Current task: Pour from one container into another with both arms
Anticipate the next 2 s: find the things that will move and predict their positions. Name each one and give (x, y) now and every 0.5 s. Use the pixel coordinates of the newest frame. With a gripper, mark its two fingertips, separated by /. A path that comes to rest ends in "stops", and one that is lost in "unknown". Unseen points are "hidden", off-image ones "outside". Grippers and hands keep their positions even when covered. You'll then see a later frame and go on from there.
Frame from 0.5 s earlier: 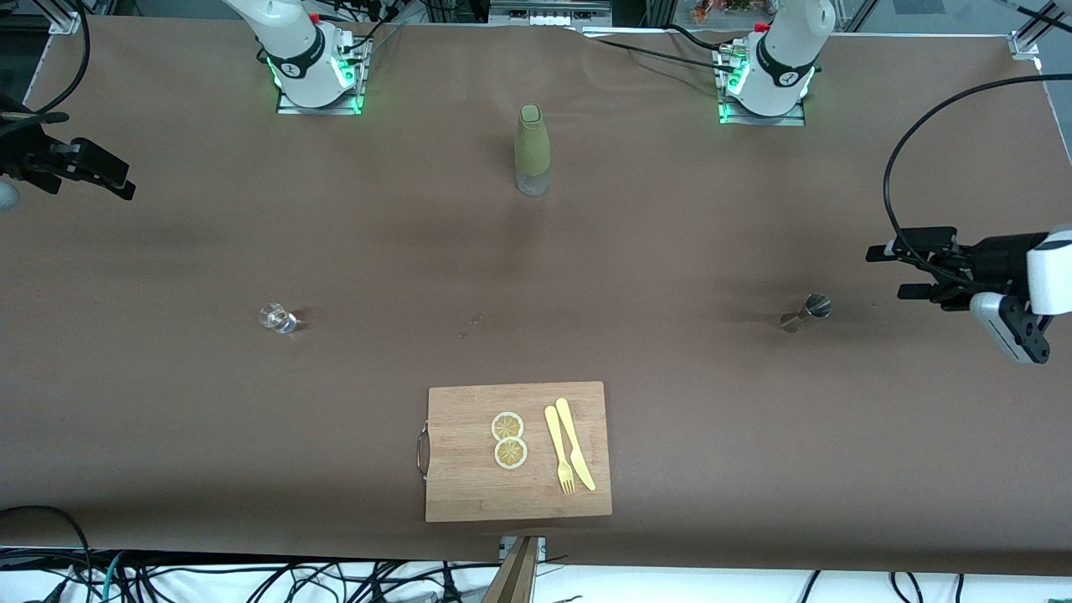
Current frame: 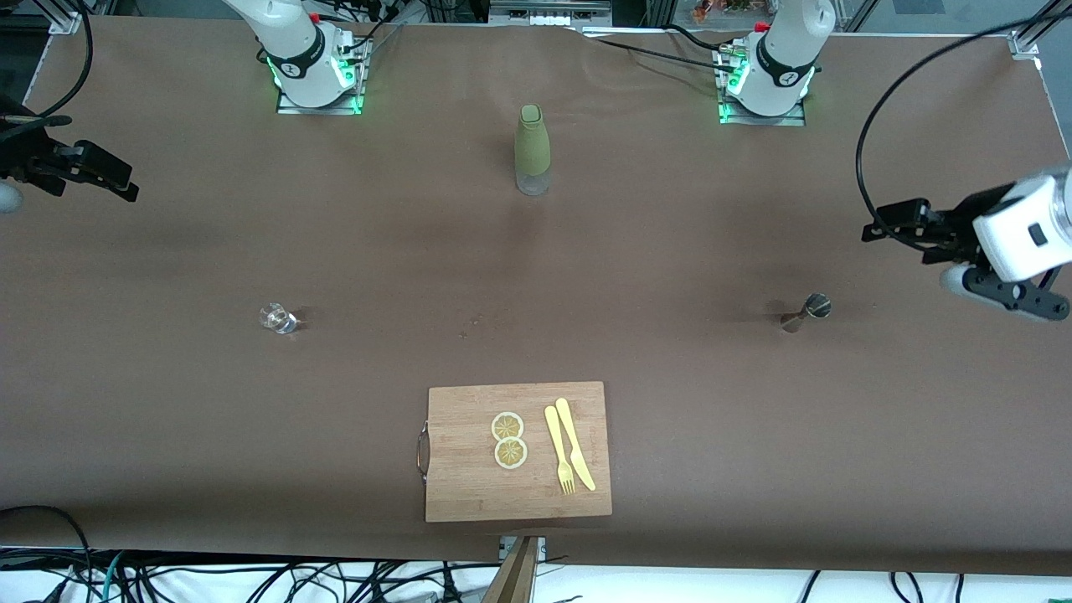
robot's left gripper: (866, 234)/(921, 255) (883, 200)/(955, 212) (877, 214)/(945, 220) (884, 204)/(951, 207) (887, 204)/(954, 207)

